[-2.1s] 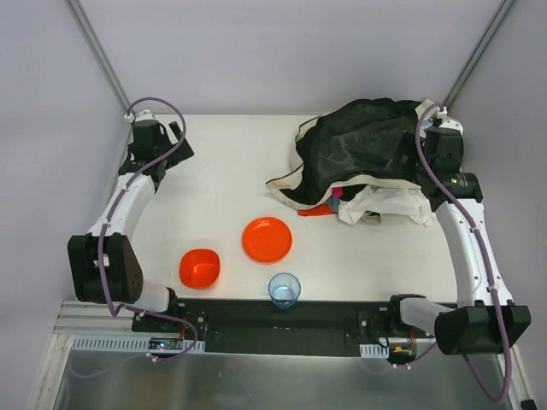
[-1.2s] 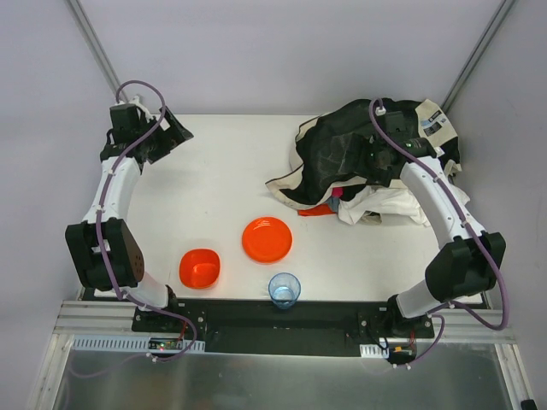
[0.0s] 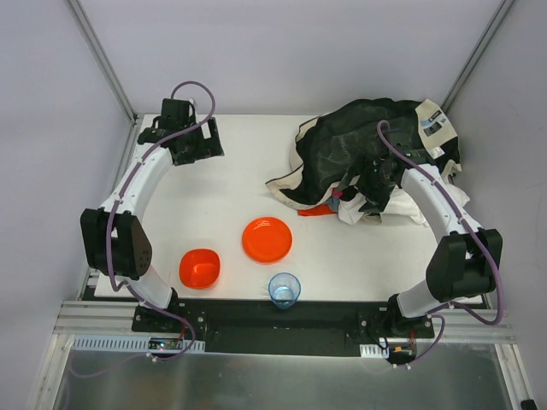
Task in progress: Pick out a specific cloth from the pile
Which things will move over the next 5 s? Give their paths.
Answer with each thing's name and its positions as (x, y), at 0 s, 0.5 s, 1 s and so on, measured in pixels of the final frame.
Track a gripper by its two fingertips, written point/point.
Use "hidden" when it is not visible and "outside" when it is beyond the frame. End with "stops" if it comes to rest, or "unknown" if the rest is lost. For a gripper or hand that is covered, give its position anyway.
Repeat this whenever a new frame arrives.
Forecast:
orange cloth: (340, 193) (339, 192) (338, 190) (337, 189) (339, 192) (343, 195) (355, 195) (362, 195) stops
black mesh cloth with cream trim: (366, 149) (366, 148) (366, 147) (366, 146) (359, 141) (358, 136) (386, 140) (398, 150) (396, 151) (398, 152) (400, 153)
blue-grey cloth: (335, 199) (335, 199) (336, 199) (336, 199) (337, 189) (344, 179) (371, 187) (380, 201) stops
white cloth: (397, 203) (395, 200) (392, 197) (389, 193) (394, 182) (404, 170) (434, 177) (447, 193) (445, 204) (444, 213) (442, 212)
beige cloth: (370, 211) (369, 209) (367, 208) (366, 206) (369, 206) (374, 206) (390, 210) (402, 214) stops
pink cloth: (338, 193) (337, 190) (335, 186) (334, 183) (365, 158) (395, 129) (394, 114) hidden (415, 165) hidden hidden
plain black cloth: (357, 186) (357, 184) (356, 181) (356, 178) (362, 175) (375, 172) (397, 173) (402, 179) stops
robot's left gripper: (196, 158)/(223, 152) (213, 170)/(240, 168) (216, 172)/(243, 170) (216, 170)/(243, 168) (221, 149)/(248, 147) (229, 152)/(254, 150) (231, 153)/(256, 150) (235, 152)/(259, 149) (239, 153)/(262, 149) (242, 155)/(264, 151) (242, 157)/(265, 152)
robot's right gripper: (335, 195)/(360, 209) (335, 193)/(357, 208) (331, 191)/(346, 201) (335, 184)/(337, 186) (340, 161)/(342, 163) (360, 122)/(363, 124) (417, 116)/(419, 118) (426, 170)/(429, 172) (409, 165)/(432, 182) (396, 197)/(422, 214) (368, 201)/(394, 213)

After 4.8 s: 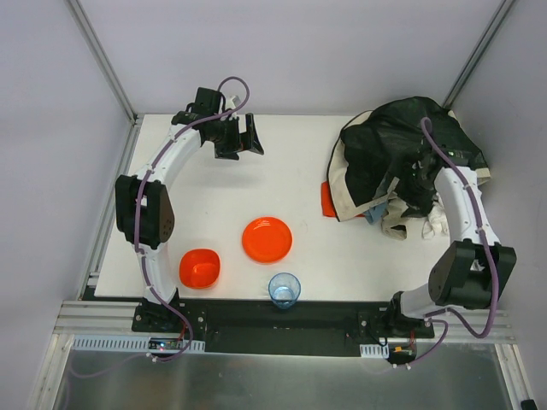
black mesh cloth with cream trim: (400, 153) (400, 153) (400, 153) (397, 150) (397, 134) (429, 99) (424, 123) (417, 142) (417, 144) (415, 152) (415, 156)
blue-grey cloth: (376, 202) (376, 201) (370, 200) (362, 197) (367, 163) (403, 146) (405, 173) (392, 190) (393, 191) (390, 191) (387, 190)
white cloth: (443, 214) (441, 207) (440, 201) (440, 198) (438, 197) (443, 201) (444, 204) (444, 210) stops
beige cloth: (399, 214) (399, 214) (397, 214) (392, 209) (391, 204) (391, 204) (392, 209) stops
pink cloth: hidden hidden hidden hidden (403, 150) (425, 166) (399, 157) (394, 173) (402, 179) hidden hidden
plain black cloth: (402, 179) (402, 179) (397, 178) (392, 175) (386, 173) (379, 169) stops
robot's left gripper: (242, 156)/(265, 152) (242, 160)/(265, 155) (244, 159)/(266, 153) (245, 159)/(267, 153) (246, 158)/(267, 152) (248, 156)/(270, 150) (252, 157)/(274, 151) (255, 157)/(276, 151) (255, 157)/(277, 151) (256, 160)/(277, 154) (256, 164)/(277, 157)
robot's right gripper: (375, 201)/(402, 214) (367, 192)/(389, 202) (368, 195)/(376, 199) (363, 190)/(363, 190) (361, 131)/(361, 131) (432, 93)/(432, 93) (450, 146)/(451, 147) (419, 193)/(422, 195) (410, 177)/(435, 192) (387, 202)/(411, 219) (384, 210)/(400, 233)

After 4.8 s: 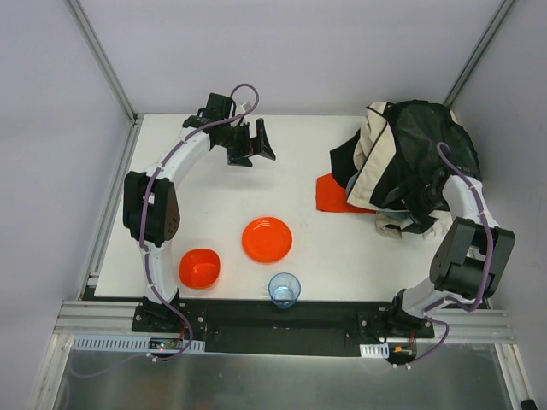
orange cloth: (359, 190) (362, 189) (364, 188) (364, 188) (364, 188) (364, 188) (364, 188) (364, 188) (366, 188) (354, 183) (337, 177)
black mesh cloth with cream trim: (414, 156) (417, 156) (419, 156) (414, 143) (418, 115) (421, 105) (414, 121) (412, 128) stops
blue-grey cloth: (388, 191) (386, 187) (385, 184) (390, 180) (405, 155) (415, 143) (413, 158) (412, 165) (413, 166) stops
white cloth: (444, 214) (444, 213) (444, 213) (445, 210) (443, 202) (439, 198) (439, 202) stops
beige cloth: (392, 214) (394, 210) (395, 206) (400, 189) (414, 152) (425, 141) (423, 160) (422, 168) (423, 169) stops
robot's left gripper: (256, 164)/(277, 157) (256, 163)/(277, 157) (259, 163)/(280, 157) (260, 156)/(281, 149) (265, 152)/(286, 145) (282, 157)/(304, 150) (295, 174)/(314, 159) (318, 190)/(331, 177) (330, 186)/(335, 180) (332, 187)/(332, 187) (301, 152)/(301, 152)
robot's right gripper: (382, 208)/(402, 229) (383, 205)/(397, 229) (392, 211)/(392, 211) (396, 187)/(396, 188) (416, 122)/(416, 123) (440, 93)/(440, 94) (430, 139)/(431, 140) (431, 149)/(431, 149) (431, 150)/(431, 151) (431, 151)/(431, 151) (435, 148)/(435, 148)

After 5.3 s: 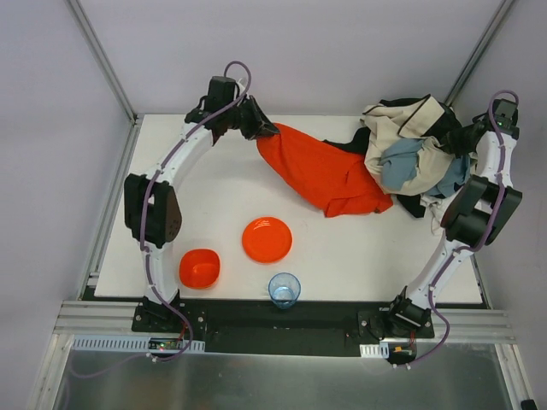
orange cloth: (327, 173) (293, 168) (298, 179) (298, 179) (302, 179) (305, 179) (302, 178) (281, 174) (259, 170) (222, 168) (190, 170)
robot's left gripper: (281, 131)/(281, 131) (283, 112)/(283, 112) (289, 173)/(312, 164) (266, 185)/(291, 182) (267, 181)/(290, 172) (287, 191)/(291, 189) (288, 187)/(288, 187) (264, 162)/(264, 162) (238, 165)/(238, 165) (200, 163)/(200, 163) (164, 160)/(164, 160)

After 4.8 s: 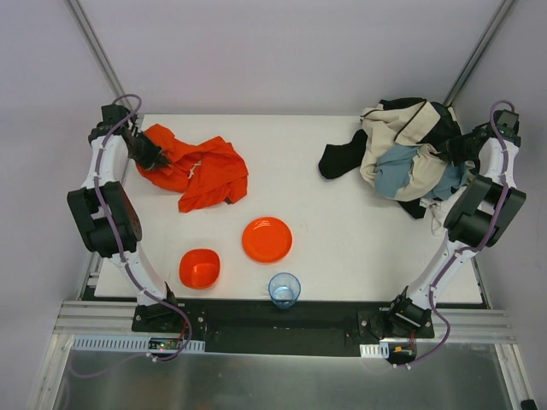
orange cloth: (196, 169) (181, 171) (180, 172) (180, 174) (179, 174) stops
black mesh cloth with cream trim: (411, 132) (411, 133) (412, 135) (413, 136) (415, 138) (417, 144) (418, 148) (419, 148) (419, 146) (417, 145) (414, 152)
blue-grey cloth: (413, 173) (411, 175) (409, 178) (406, 181) (405, 186) (403, 203) (400, 210) (398, 210) stops
white cloth: (443, 204) (443, 204) (446, 206) (449, 207) (454, 209) (457, 210) (457, 210) (458, 209) stops
beige cloth: (424, 173) (422, 176) (423, 180) (424, 184) (422, 196) (409, 231) (403, 243) stops
robot's left gripper: (170, 161)/(170, 161) (169, 164)/(173, 159) (176, 171)/(195, 152) (206, 161)/(226, 145) (208, 149)/(228, 133) (214, 148)/(233, 133) (228, 145)/(248, 131) (236, 145)/(256, 132) (240, 142)/(261, 129) (301, 152)/(321, 141) (302, 156)/(320, 144)
robot's right gripper: (432, 154)/(432, 154) (431, 157)/(431, 157) (428, 156)/(431, 162) (431, 149)/(443, 170) (437, 149)/(455, 173) (429, 156)/(455, 176) (402, 222)/(427, 240) (367, 217)/(394, 228) (327, 186)/(350, 190) (334, 207)/(359, 211) (364, 247)/(395, 252)

